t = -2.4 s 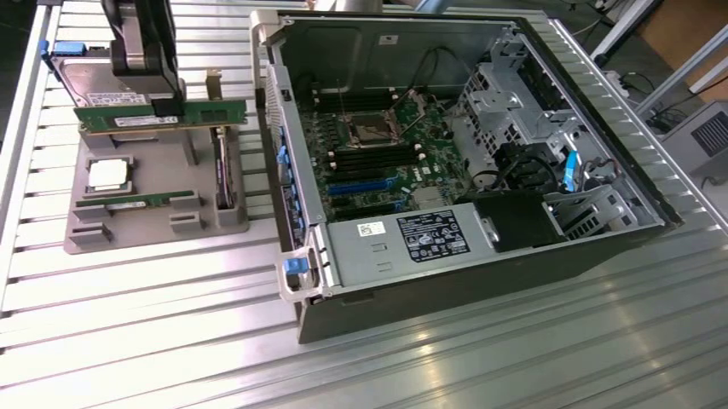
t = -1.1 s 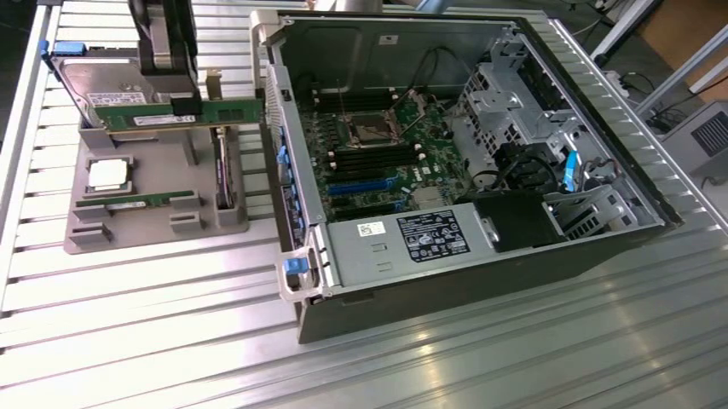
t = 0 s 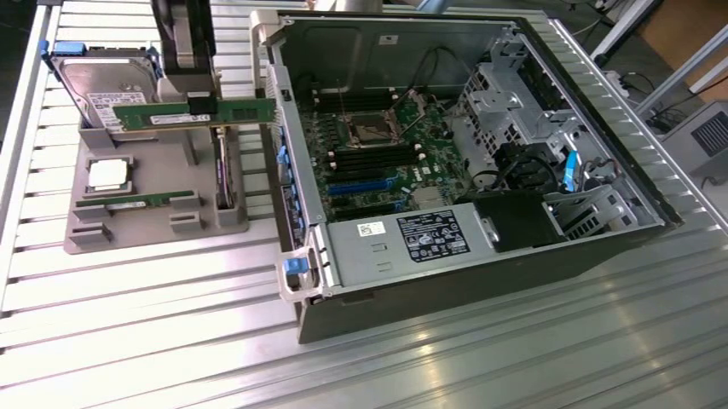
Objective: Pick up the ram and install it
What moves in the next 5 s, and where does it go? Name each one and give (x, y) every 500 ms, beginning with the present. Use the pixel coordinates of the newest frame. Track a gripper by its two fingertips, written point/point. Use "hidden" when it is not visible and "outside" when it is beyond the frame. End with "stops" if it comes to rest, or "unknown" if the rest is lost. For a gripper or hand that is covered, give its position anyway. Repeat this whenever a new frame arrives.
green RAM stick: (196, 115) (204, 114) (213, 114) (221, 113) (229, 113) (237, 112) (245, 112) (252, 111) (260, 110) (269, 110) (278, 109)
gripper: (147, 191)/(146, 192) (154, 191)/(154, 193) (161, 191)/(160, 193) (171, 192)/(170, 193) (178, 192)/(177, 193) (185, 192)/(184, 193) (192, 192)/(192, 193) (199, 192)/(199, 194) (206, 192)/(206, 194) (215, 192)/(215, 194) (223, 193)/(223, 194)

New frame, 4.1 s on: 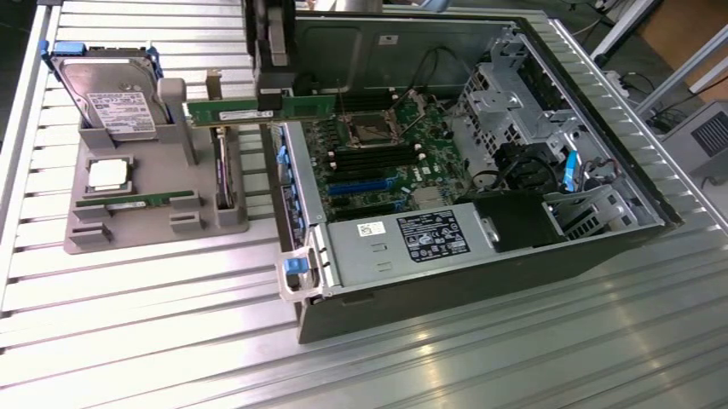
green RAM stick: (262, 110) (270, 110) (279, 109) (288, 108) (296, 108) (303, 108) (309, 107) (317, 107) (325, 106) (333, 106) (341, 106)
gripper: (209, 192)/(208, 194) (217, 192)/(217, 194) (225, 193)/(225, 194) (236, 193)/(236, 194) (244, 193)/(244, 194) (249, 193)/(249, 194) (255, 193)/(255, 195) (261, 193)/(261, 195) (270, 194)/(270, 195) (278, 194)/(279, 195) (286, 194)/(286, 195)

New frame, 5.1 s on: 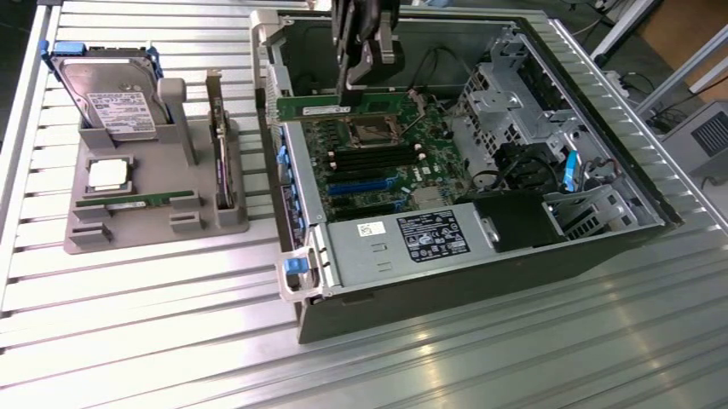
green RAM stick: (342, 106) (351, 105) (359, 105) (368, 105) (377, 104) (385, 103) (394, 103) (405, 102) (416, 102) (425, 101) (432, 101)
gripper: (288, 194)/(288, 195) (298, 194)/(298, 196) (305, 194)/(306, 196) (314, 195)/(314, 196) (321, 195)/(322, 196) (332, 195)/(332, 196) (339, 195)/(340, 196) (348, 195)/(349, 196) (361, 196)/(362, 197) (370, 196)/(371, 197) (378, 196)/(379, 197)

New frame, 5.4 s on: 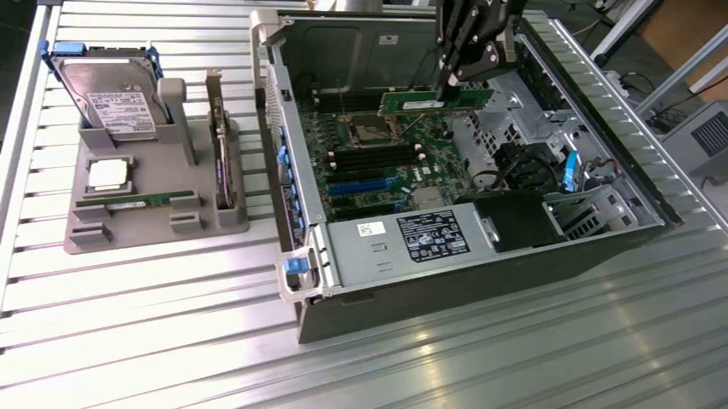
green RAM stick: (437, 101) (444, 100) (452, 100) (460, 100) (467, 100) (473, 99) (476, 97) (480, 94) (483, 91) (486, 89) (488, 87)
gripper: (382, 196)/(383, 197) (389, 196)/(390, 197) (397, 196)/(398, 197) (405, 196)/(406, 198) (413, 197)/(413, 198) (419, 197)/(420, 198) (424, 197)/(425, 198) (431, 197)/(432, 198) (435, 193)/(435, 194) (434, 186)/(435, 187) (436, 185)/(437, 186)

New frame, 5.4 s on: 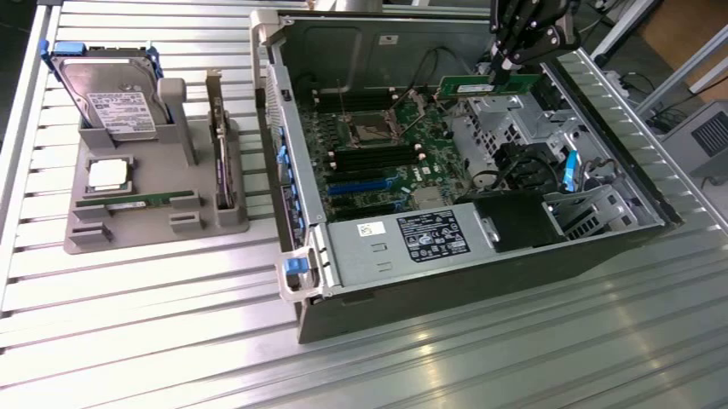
green RAM stick: (489, 85) (487, 87) (485, 89) (484, 91) (482, 93) (481, 95) (480, 96) (479, 98) stops
gripper: (436, 185)/(437, 186) (436, 186)/(437, 187) (435, 188)/(435, 189) (433, 190)/(433, 191) (432, 192)/(432, 193) (431, 194)/(432, 195) (430, 196)/(430, 197) stops

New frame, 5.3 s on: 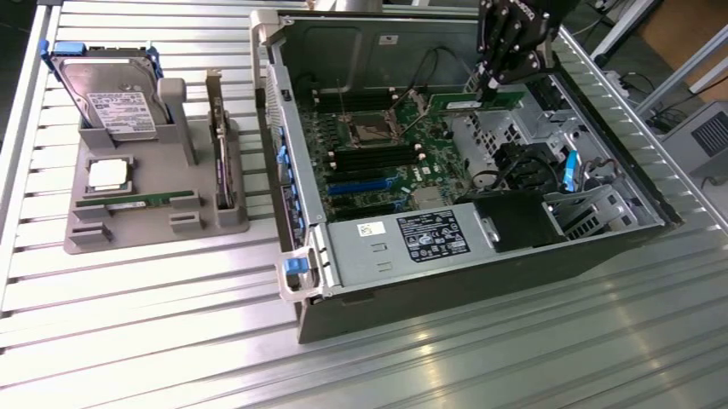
green RAM stick: (477, 102) (476, 104) (475, 105) (473, 107) (472, 108) (468, 110) (464, 111) (463, 112) stops
gripper: (427, 202)/(428, 203) (426, 203)/(427, 205) (426, 205)/(427, 206) (425, 206)/(426, 207) (424, 208)/(425, 210) (422, 210)/(422, 211) (415, 210)/(416, 211) stops

